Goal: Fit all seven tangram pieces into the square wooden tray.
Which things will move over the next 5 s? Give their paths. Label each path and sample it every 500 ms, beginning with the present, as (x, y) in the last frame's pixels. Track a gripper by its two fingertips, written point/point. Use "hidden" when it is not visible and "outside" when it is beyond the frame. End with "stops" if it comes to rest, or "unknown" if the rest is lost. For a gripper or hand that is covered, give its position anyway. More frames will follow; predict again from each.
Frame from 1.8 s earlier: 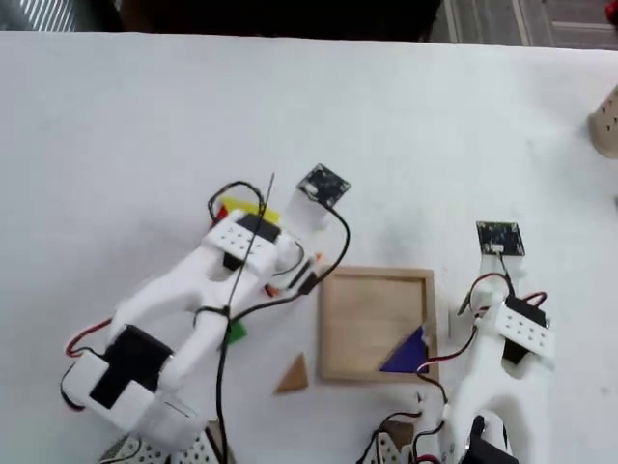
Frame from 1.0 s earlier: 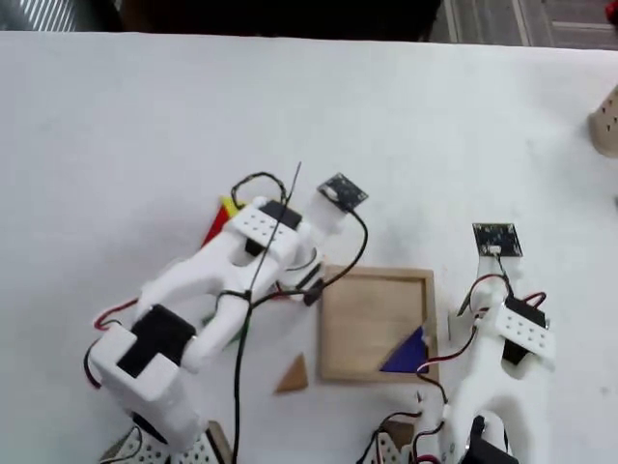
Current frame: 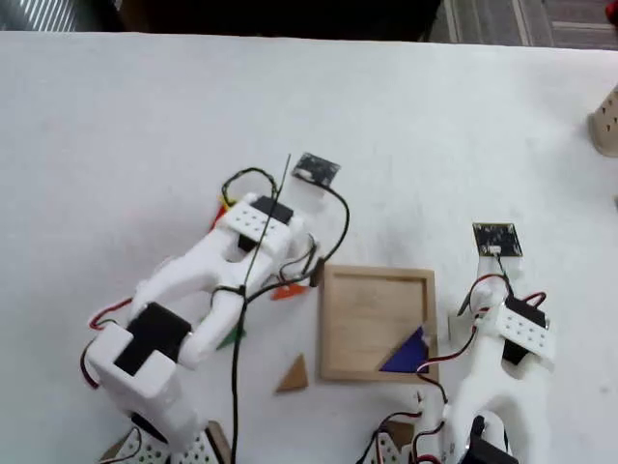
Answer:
orange parallelogram: (297, 280) (293, 277) (289, 270) (292, 254) hidden (393, 292) (386, 296) stops
left gripper: (292, 272)/(314, 284) (288, 271)/(308, 280) (286, 265)/(305, 273) (305, 249)/(325, 260) (364, 261)/(381, 278) (380, 291)/(395, 310) (359, 283)/(378, 302) (343, 276)/(362, 293) (333, 269)/(349, 280) (323, 262)/(335, 268) (341, 271)/(350, 275)
right gripper: (462, 319)/(452, 319) (462, 319)/(452, 319) (462, 319)/(452, 319) (470, 322)/(460, 321) (516, 345)/(507, 340) (571, 394)/(567, 385) (578, 404)/(575, 394) (574, 403)/(570, 393) (552, 385)/(548, 376) (531, 367)/(525, 359) (534, 363)/(527, 355)

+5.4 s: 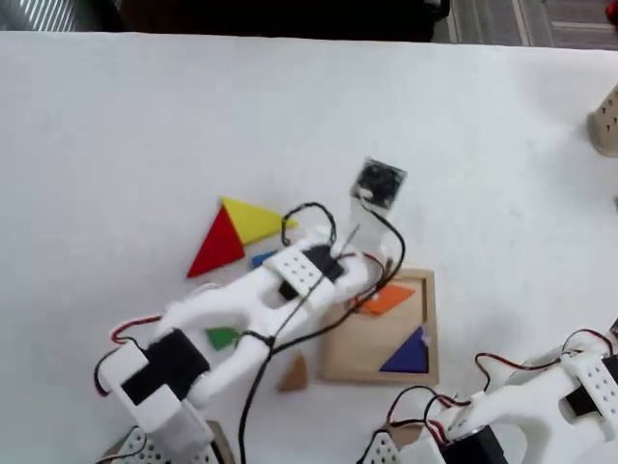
orange parallelogram: (382, 299) (385, 303) (385, 307) (386, 307) hidden hidden (385, 307) (385, 304) hidden (392, 312) (392, 312)
left gripper: (369, 286)/(378, 291) (377, 298)/(386, 304) (374, 308)/(382, 315) (389, 299)/(397, 305) (407, 315)/(415, 322) (397, 307)/(405, 314) (384, 293)/(392, 299) (377, 298)/(385, 305) (378, 308)/(386, 315) (378, 301)/(385, 307) (397, 294)/(405, 301)

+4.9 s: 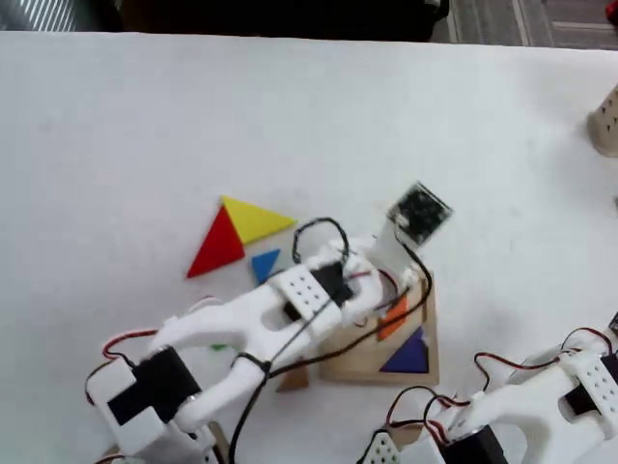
orange parallelogram: (392, 312) hidden (386, 321) (386, 321) (386, 321) (386, 321) (386, 321) (386, 321) (395, 318) (402, 315) (409, 312)
left gripper: (395, 291)/(403, 298) (405, 307)/(412, 314) (380, 297)/(387, 304) (376, 327)/(384, 334) (373, 329)/(381, 336) (369, 324)/(377, 330) (366, 318)/(373, 325) (348, 347)/(356, 354) (372, 328)/(379, 335) (384, 323)/(392, 329) (392, 323)/(399, 330)

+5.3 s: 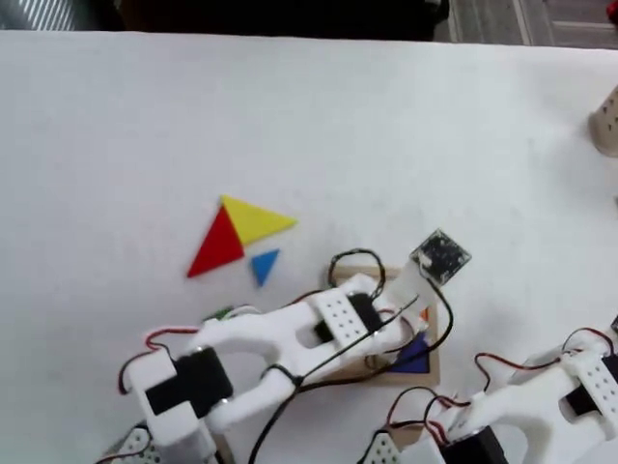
left gripper: (396, 324)/(404, 331) (374, 309)/(382, 315) (353, 293)/(361, 300) (321, 283)/(331, 289) (275, 280)/(286, 285) (229, 277)/(241, 280) (246, 292)/(262, 297) (246, 287)/(279, 294) (250, 278)/(291, 287) (257, 268)/(294, 282) (257, 264)/(293, 283)
right gripper: (548, 367)/(542, 360) (544, 365)/(538, 358) (540, 364)/(534, 356) (538, 362)/(531, 355) (538, 362)/(531, 355) (538, 362)/(531, 355) (538, 362)/(531, 355) (538, 362)/(531, 355) (538, 362)/(531, 355) (537, 362)/(530, 354) (530, 361)/(523, 353)

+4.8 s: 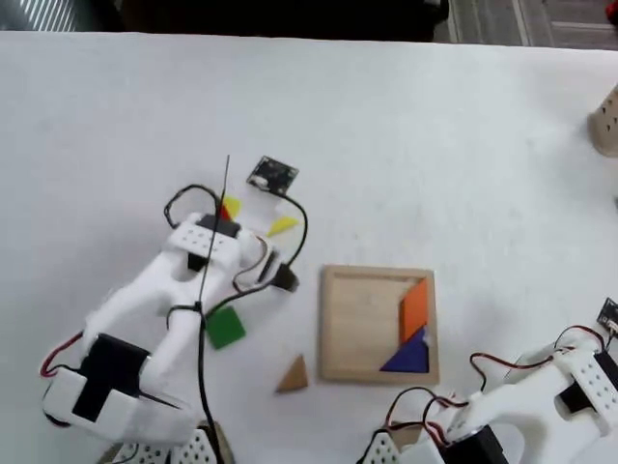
small blue triangle: hidden hidden hidden hidden (260, 263) (260, 263) hidden hidden hidden (366, 337) (366, 337)
left gripper: (257, 266)/(293, 285) (257, 261)/(294, 280) (256, 259)/(287, 276) (256, 258)/(278, 273) (255, 257)/(272, 270) (256, 257)/(272, 270) (279, 256)/(295, 269) (341, 322)/(347, 339) (357, 340)/(361, 369) (330, 309)/(344, 346) (256, 273)/(286, 304)
right gripper: (535, 362)/(528, 354) (522, 359)/(515, 351) (519, 358)/(512, 351) (517, 358)/(511, 350) (517, 358)/(510, 350) (517, 358)/(510, 350) (517, 358)/(510, 350) (517, 358)/(510, 350) (517, 358)/(510, 350) (517, 358)/(510, 350) (507, 354)/(500, 347)

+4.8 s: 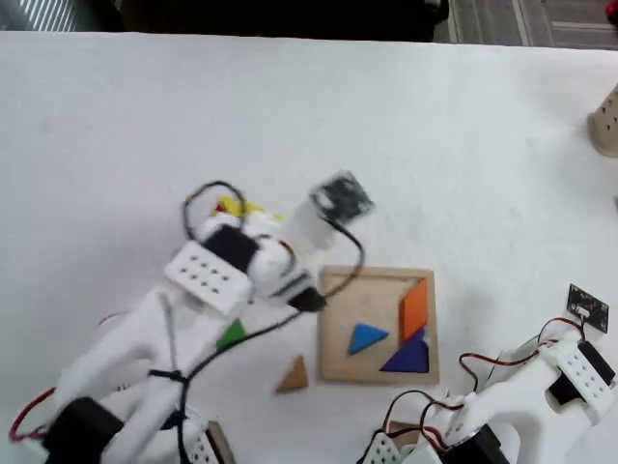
small blue triangle: (366, 337) (366, 337) (366, 337) (364, 338) (362, 347) (359, 359) (358, 361) stops
left gripper: (292, 272)/(319, 305) (204, 276)/(237, 301) (153, 316)/(170, 325) (133, 333)/(144, 336) stops
right gripper: (517, 358)/(510, 350) (493, 348)/(486, 342) (424, 309)/(415, 309) (376, 310)/(367, 314) (367, 333)/(359, 337) (372, 346)/(363, 351) (373, 345)/(365, 350) (373, 336)/(364, 341) (373, 328)/(364, 331) (362, 336)/(353, 340) (351, 345)/(342, 350)

